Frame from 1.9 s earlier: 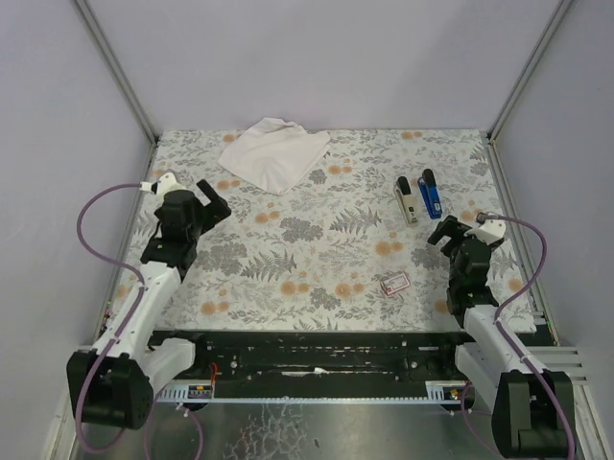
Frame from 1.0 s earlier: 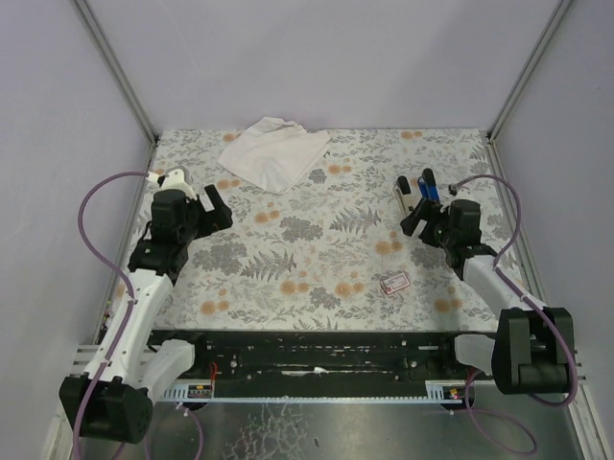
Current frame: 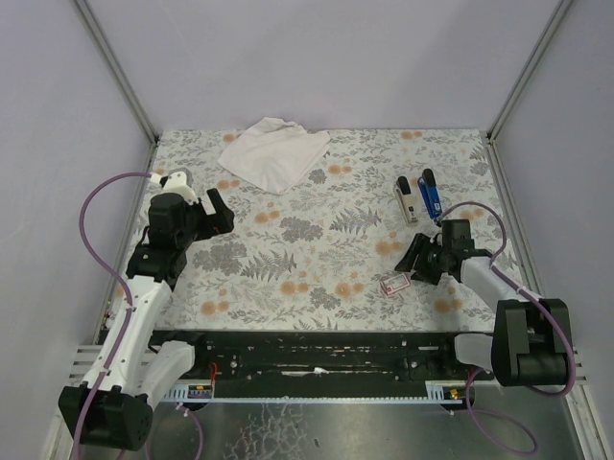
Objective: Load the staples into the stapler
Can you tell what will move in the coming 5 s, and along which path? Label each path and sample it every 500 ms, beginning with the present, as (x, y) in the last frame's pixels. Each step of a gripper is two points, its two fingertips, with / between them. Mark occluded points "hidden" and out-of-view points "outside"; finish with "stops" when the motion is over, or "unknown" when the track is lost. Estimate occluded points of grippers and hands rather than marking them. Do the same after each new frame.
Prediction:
small red and white staple box: (394, 284) (389, 284) (376, 284) (368, 285) (368, 286) (368, 286) (367, 285) (338, 284) (327, 284) stops
robot's left gripper: (200, 219)/(233, 212) (200, 219)/(233, 212) (274, 251)/(298, 249) (352, 264)/(363, 266) (353, 275)/(361, 276) (355, 273)/(359, 274) (355, 275)/(355, 275) (330, 273)/(331, 273) (301, 270)/(328, 268) (319, 267)/(336, 270) (310, 269)/(322, 270)
robot's right gripper: (396, 268)/(410, 276) (395, 277)/(404, 282) (374, 285)/(383, 289) (388, 274)/(399, 278) (388, 279)/(400, 283) (388, 280)/(398, 283) (388, 280)/(398, 283) (383, 279)/(392, 282) (375, 275)/(389, 280) (365, 275)/(373, 278) (347, 278)/(353, 280)

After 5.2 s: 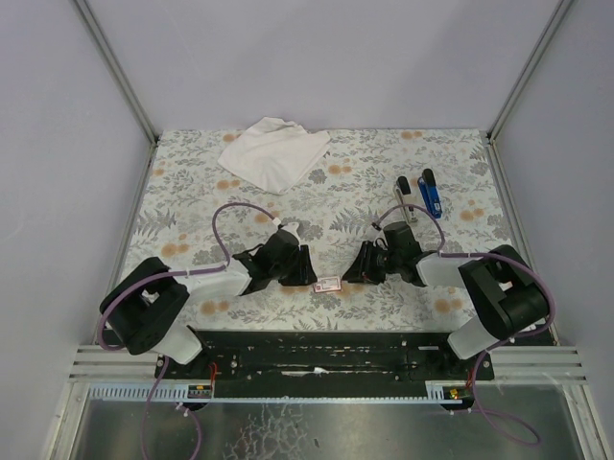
robot's left gripper: (306, 278)/(315, 278) (309, 281)/(316, 281) (312, 284)/(316, 283) (313, 285)/(317, 284) (306, 277)/(328, 286) (321, 282)/(338, 300) (331, 290)/(342, 304) (333, 292)/(341, 302) stops

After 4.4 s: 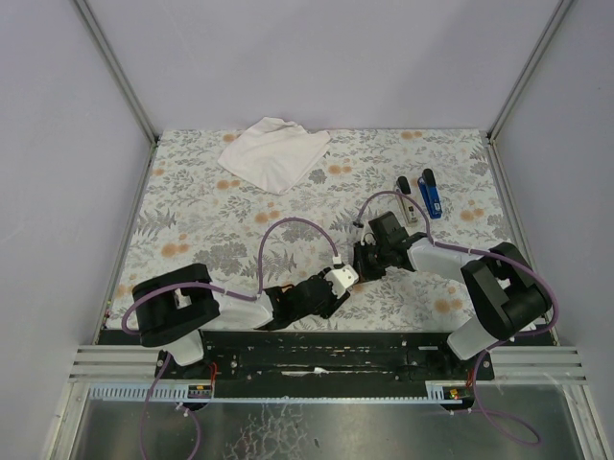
beige and black stapler: (406, 199) (406, 199) (406, 199) (406, 199) (406, 199) hidden (406, 199) (405, 199) (400, 198) (378, 197) (354, 239)
robot's left gripper: (333, 291)/(341, 301) (331, 289)/(339, 298) (330, 288)/(338, 297) (329, 288)/(338, 298) (317, 272)/(341, 292) (269, 185)/(304, 188) (209, 191)/(241, 183) (200, 202)/(232, 192) (206, 205)/(237, 196) (270, 218)/(292, 211) (304, 238)/(319, 232)
robot's right gripper: (350, 282)/(350, 282) (352, 275)/(352, 275) (354, 270)/(354, 270) (357, 268)/(357, 268) (351, 263)/(369, 260) (365, 230)/(394, 226) (385, 207)/(414, 207) (392, 189)/(412, 188) (394, 191)/(402, 190) (369, 187)/(376, 183) (336, 253)/(340, 247)

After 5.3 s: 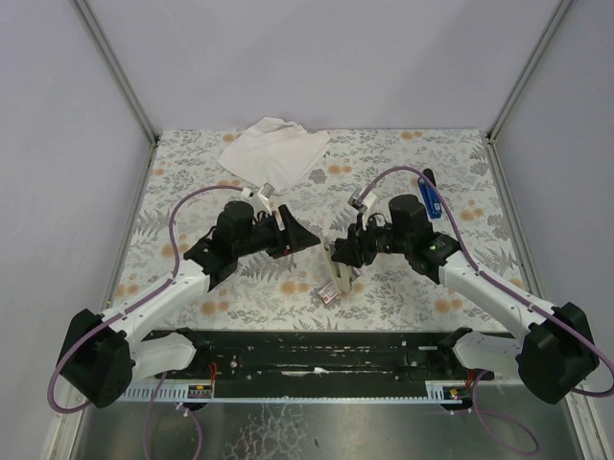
beige and black stapler: (340, 265) (337, 271) (337, 274) (339, 274) (336, 272) (314, 249) (302, 246) (296, 246) (297, 247) (295, 248) (292, 249)
robot's left gripper: (307, 245)/(320, 240) (312, 249)/(322, 245) (316, 251)/(322, 249) (319, 257)/(324, 255) (317, 254)/(318, 253) (288, 234)/(289, 234) (266, 230)/(266, 230) (260, 234)/(261, 233) (254, 233)/(255, 232) (251, 239)/(252, 238) (252, 247)/(252, 246)
robot's right gripper: (332, 257)/(336, 251) (329, 262)/(333, 255) (328, 265)/(332, 258) (327, 266)/(331, 258) (324, 264)/(328, 256) (321, 242)/(325, 234) (318, 240)/(324, 232) (323, 248)/(329, 240) (338, 249)/(352, 240) (339, 238)/(363, 231) (317, 249)/(336, 250)

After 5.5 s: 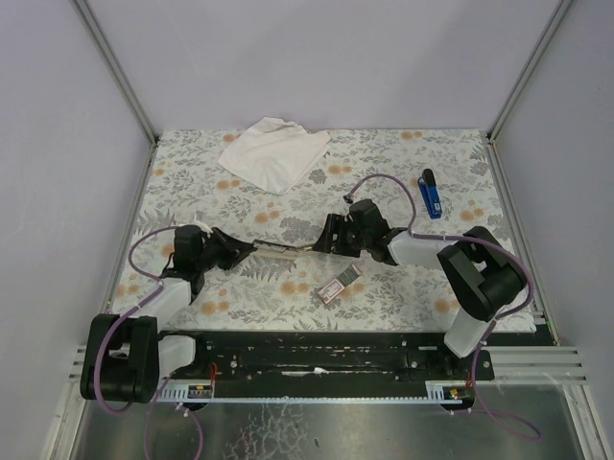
beige and black stapler: (290, 249) (303, 239) (309, 238) (314, 238) (319, 238) stops
blue stapler: (430, 194) (430, 194) (430, 194) (430, 194) (430, 194) (430, 194) (430, 194) (430, 194) (426, 194) (417, 215) (379, 236)
robot's left gripper: (254, 247)/(255, 246) (280, 250)/(281, 250) (283, 263)/(286, 261) (278, 268)/(286, 261) (265, 271)/(280, 262) (268, 244)/(288, 239) (221, 187)/(248, 178) (208, 196)/(237, 187) (209, 198)/(238, 189) (248, 218)/(273, 211) (310, 239)/(329, 233)
robot's right gripper: (315, 247)/(333, 250) (327, 223)/(346, 227) (333, 217)/(352, 221) (335, 217)/(355, 221) (341, 216)/(360, 220) (355, 207)/(381, 210) (406, 181)/(434, 181) (415, 181)/(435, 179) (421, 184)/(430, 182) (415, 210)/(424, 209) (386, 222)/(394, 219)

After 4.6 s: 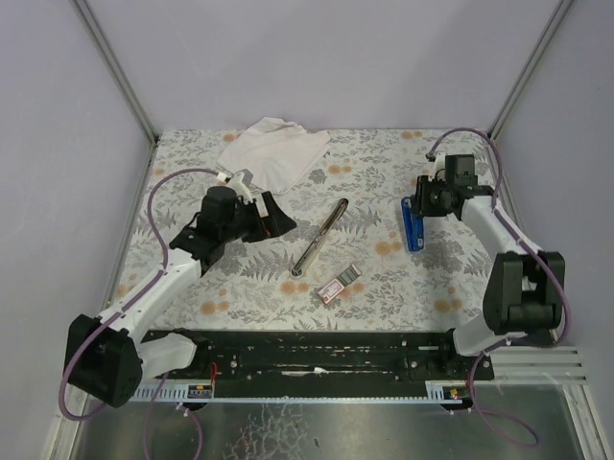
blue stapler: (413, 223) (366, 241) (353, 255) (349, 265) (350, 270) (348, 273) (347, 276) (320, 243) (299, 223) (289, 209) (274, 198)
robot's left gripper: (270, 228)/(294, 222) (316, 242)/(334, 235) (320, 242)/(332, 236) (324, 244)/(331, 240) (326, 252)/(333, 248) (334, 257)/(335, 257) (334, 261)/(335, 261) (300, 225)/(301, 225) (257, 211)/(257, 210) (247, 203)/(247, 202) (232, 202)/(232, 200)
robot's right gripper: (412, 211)/(420, 211) (366, 231)/(373, 227) (350, 248)/(355, 242) (347, 257)/(352, 250) (345, 259)/(350, 253) (342, 262)/(347, 255) (336, 259)/(340, 252) (335, 225)/(339, 219) (346, 215)/(353, 209) stops

